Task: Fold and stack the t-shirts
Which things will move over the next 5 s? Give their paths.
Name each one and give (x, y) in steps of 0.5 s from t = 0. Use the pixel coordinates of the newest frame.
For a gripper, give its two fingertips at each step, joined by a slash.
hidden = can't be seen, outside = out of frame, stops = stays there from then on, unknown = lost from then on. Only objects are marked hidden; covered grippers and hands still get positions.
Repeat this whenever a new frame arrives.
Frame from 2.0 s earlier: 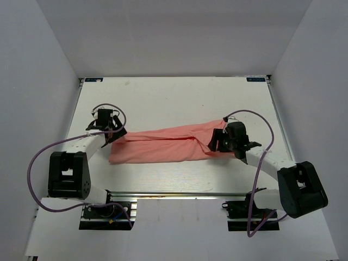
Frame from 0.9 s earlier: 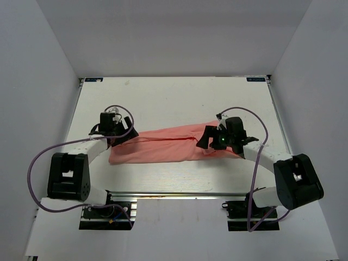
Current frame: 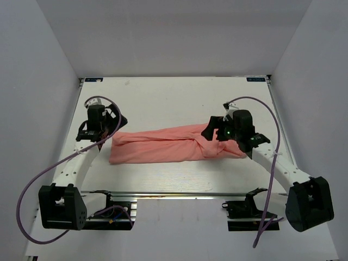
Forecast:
salmon pink t-shirt: (177, 145) (178, 145) (178, 145) (172, 139) (172, 139) (172, 138) (191, 122) (197, 120) (202, 119) stops
robot's left gripper: (112, 129)/(126, 119) (126, 142)/(139, 134) (128, 154)/(141, 148) (145, 171)/(156, 167) (145, 145)/(158, 145) (127, 147)/(143, 141) (123, 141)/(139, 133) (126, 143)/(142, 136) (125, 153)/(140, 145) (123, 156)/(138, 148) (123, 156)/(138, 148)
robot's right gripper: (202, 133)/(215, 133) (202, 130)/(216, 133) (200, 118)/(213, 122) (178, 96)/(188, 99) (181, 89)/(195, 90) (177, 118)/(192, 120) (195, 100)/(209, 102) (189, 105)/(203, 100) (171, 152)/(182, 140) (165, 156)/(175, 143) (170, 152)/(175, 147)

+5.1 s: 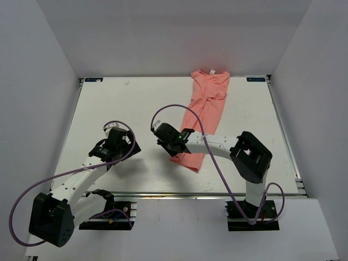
robot's left gripper: (123, 156)/(138, 148) (123, 157)/(138, 149) (125, 157)/(141, 149) (127, 157)/(142, 150) (130, 158)/(145, 151) (130, 157)/(146, 151) (131, 157)/(146, 151) (131, 158)/(147, 151) (134, 157)/(149, 152) (158, 149)/(172, 150) (167, 156)/(176, 159)
robot's right gripper: (171, 151)/(174, 148) (170, 151)/(170, 151) (160, 138)/(160, 138) (166, 145)/(166, 145) (180, 155)/(180, 155) (182, 160)/(197, 156) (175, 152)/(192, 148) (187, 164)/(204, 161) (186, 167)/(202, 164) (193, 164)/(208, 165) (196, 166)/(208, 169)

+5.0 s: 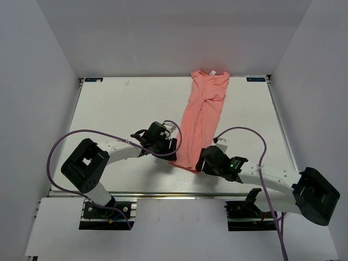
salmon pink t-shirt: (201, 120) (202, 122) (201, 125) (203, 115) (203, 112) (203, 110) stops
robot's left gripper: (167, 156)/(176, 159) (173, 161)/(173, 161) (170, 170)/(170, 170) (180, 143)/(180, 143) (184, 119)/(184, 119) (186, 110)/(186, 110) (187, 107)/(190, 107) (174, 92)/(187, 89) (166, 112)/(180, 112) (155, 126)/(170, 127) (152, 130)/(167, 131)
robot's right gripper: (196, 166)/(209, 169) (200, 170)/(200, 170) (201, 177)/(201, 177) (204, 155)/(204, 155) (214, 130)/(214, 130) (214, 119)/(214, 119) (212, 115)/(215, 116) (213, 93)/(223, 102) (200, 107)/(211, 110) (184, 114)/(194, 116) (183, 100)/(193, 102)

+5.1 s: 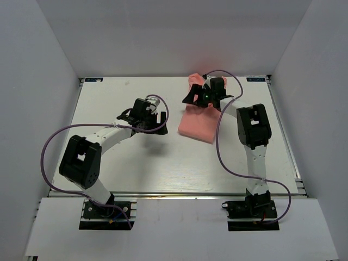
salmon pink t-shirt: (203, 109) (203, 109) (203, 109) (203, 109) (201, 114) (193, 127) (191, 131) (190, 129) (189, 127) stops
robot's left gripper: (152, 130)/(167, 132) (157, 127)/(172, 130) (173, 131)/(182, 134) (180, 131)/(186, 133) (185, 137)/(185, 137) (182, 152)/(182, 152) (179, 136)/(179, 136) (177, 121)/(177, 121) (176, 111)/(176, 111) (170, 109)/(183, 108) (163, 94)/(177, 94)
robot's right gripper: (183, 101)/(193, 103) (191, 101)/(203, 101) (209, 136)/(224, 139) (207, 138)/(218, 141) (212, 145)/(212, 145) (213, 154)/(213, 154) (213, 138)/(213, 138) (211, 121)/(211, 121) (208, 112)/(208, 112) (207, 111)/(209, 111) (204, 98)/(216, 102)

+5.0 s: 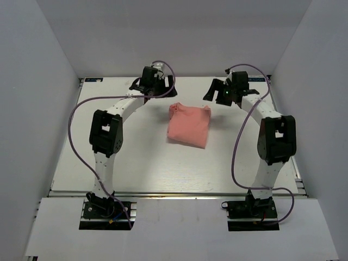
salmon pink t-shirt: (189, 126) (189, 126) (189, 126) (188, 125) (188, 125) (186, 122) (168, 110) (132, 92) (110, 93) (100, 93) (98, 93)
robot's left gripper: (163, 94)/(177, 94) (182, 101)/(194, 103) (180, 111)/(191, 111) (173, 103)/(186, 105) (165, 112)/(179, 115) (176, 125)/(177, 125) (158, 105)/(158, 105) (121, 92)/(121, 92) (97, 92)/(98, 93) (78, 85)/(91, 90) (80, 86)/(96, 88)
robot's right gripper: (204, 98)/(216, 102) (195, 104)/(204, 109) (194, 109)/(201, 115) (199, 99)/(208, 102) (205, 113)/(215, 115) (207, 116)/(218, 119) (209, 119)/(222, 121) (209, 120)/(222, 122) (210, 121)/(223, 123) stops

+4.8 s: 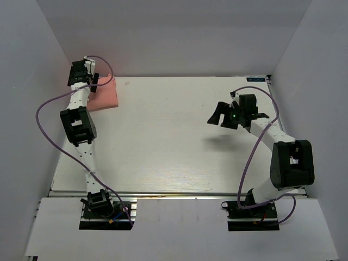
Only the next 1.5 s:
robot's left gripper: (74, 84)/(89, 88) (97, 88)/(113, 89) (145, 132)/(161, 134) (151, 137)/(168, 141)
robot's right gripper: (208, 122)/(221, 125) (213, 125)/(226, 127) (218, 135)/(233, 137) (219, 140)/(233, 143)

